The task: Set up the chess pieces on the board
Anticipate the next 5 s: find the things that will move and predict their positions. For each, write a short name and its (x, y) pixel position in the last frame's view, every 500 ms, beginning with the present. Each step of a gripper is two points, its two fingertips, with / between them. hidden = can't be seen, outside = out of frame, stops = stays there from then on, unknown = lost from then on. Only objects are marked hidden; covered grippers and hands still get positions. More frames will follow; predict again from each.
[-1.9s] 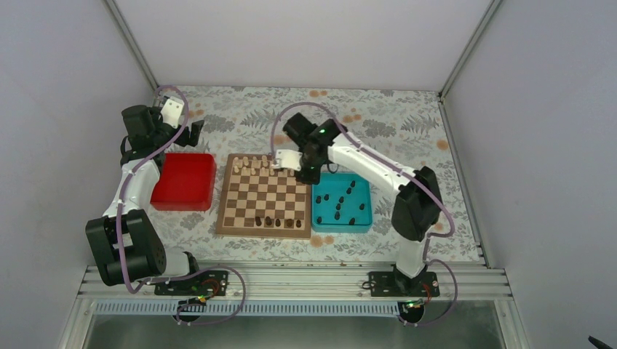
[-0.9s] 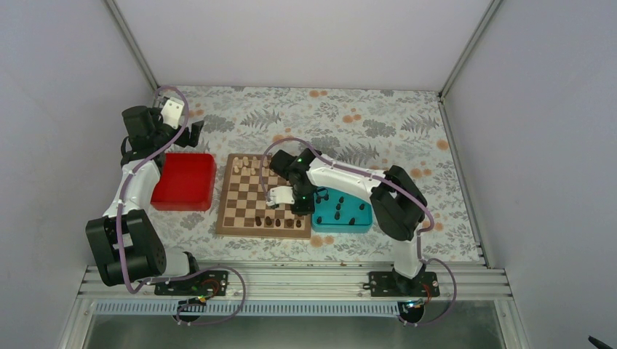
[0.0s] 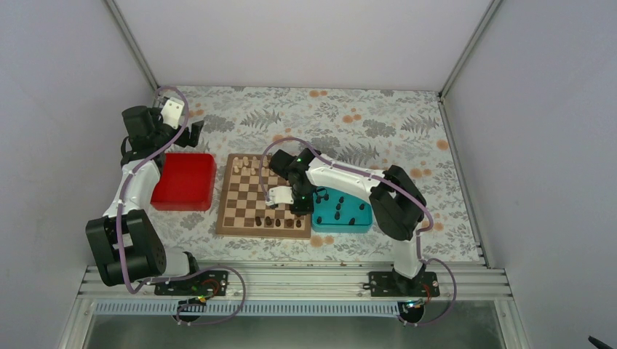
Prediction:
robot's right gripper: (299, 214)/(299, 212) (299, 217)/(299, 208) (320, 189)/(322, 180) (323, 200)/(325, 192) (324, 199)/(326, 190) (326, 199)/(327, 193) (329, 197)/(329, 195) (306, 179)/(306, 177) (286, 203)/(286, 201) (289, 214)/(289, 212) (289, 215)/(288, 213)

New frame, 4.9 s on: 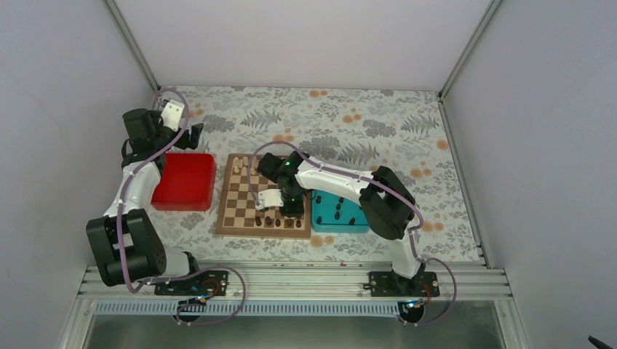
robot's left gripper: (174, 113)/(202, 125) (174, 113)/(202, 125) (174, 113)/(202, 125) (174, 113)/(202, 125) (174, 113)/(202, 125) (174, 113)/(202, 125) (227, 82)/(249, 108) (323, 145)/(320, 175) (333, 183)/(327, 198) (327, 189)/(322, 203) (325, 190)/(322, 204)
robot's right gripper: (289, 215)/(288, 213) (289, 216)/(288, 212) (289, 211)/(289, 204) (326, 190)/(328, 183) (323, 200)/(325, 191) (318, 203)/(320, 193) (342, 180)/(350, 162) (376, 166)/(397, 149) stops

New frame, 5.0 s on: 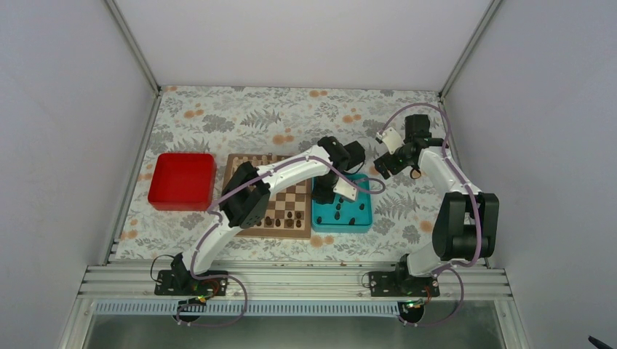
robot's left gripper: (325, 190)/(322, 204) (323, 195)/(320, 206) (322, 197)/(320, 204) (323, 199)/(322, 202) (325, 195)/(324, 198) (327, 186)/(326, 189) (253, 172)/(254, 175) (231, 208)/(231, 211) (233, 215)/(233, 218) (231, 219)/(232, 222) (230, 216)/(232, 225)

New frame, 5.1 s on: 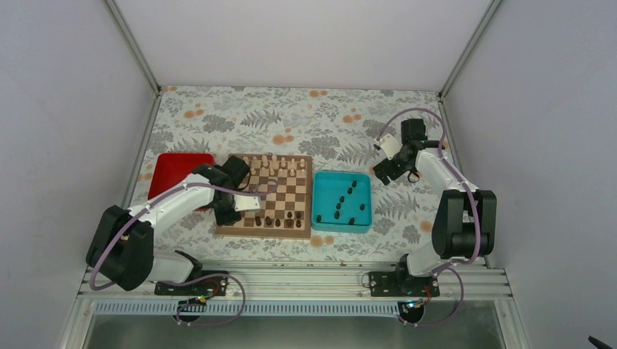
robot's left gripper: (231, 212)/(233, 222) (266, 154)/(269, 172) (342, 185)/(338, 200) (344, 198)/(339, 212) (340, 203)/(336, 216) (340, 208)/(335, 219) (342, 208)/(337, 218) (341, 211)/(337, 220) stops

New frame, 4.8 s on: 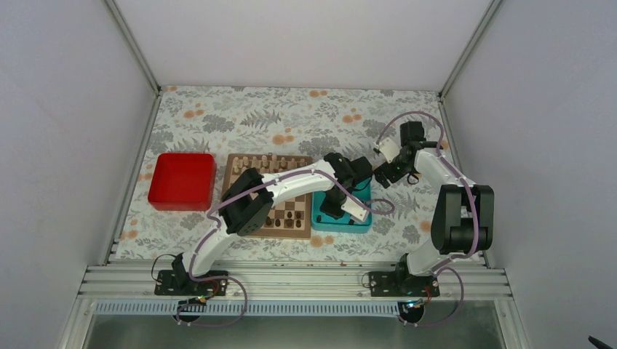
robot's left gripper: (338, 214)/(337, 217) (335, 207)/(334, 210) (306, 165)/(306, 168) (245, 191)/(245, 194) (240, 214)/(240, 216) (241, 216)/(241, 218) (240, 218)/(240, 220) (238, 218)/(238, 220) (238, 218)/(238, 220) (240, 206)/(240, 212) (304, 157)/(302, 174)

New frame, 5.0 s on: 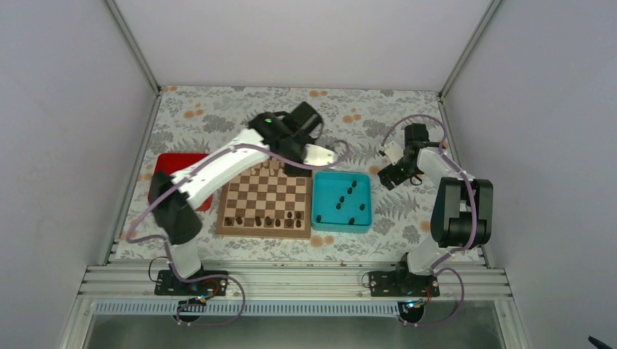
robot's left gripper: (312, 158)/(309, 175) (354, 178)/(349, 194) (345, 190)/(340, 203) (345, 190)/(341, 200) (345, 194)/(341, 202) (345, 198)/(343, 202) (344, 198)/(343, 200) (305, 172)/(304, 174) (241, 186)/(241, 188) (233, 204)/(234, 207) (234, 206)/(234, 208)

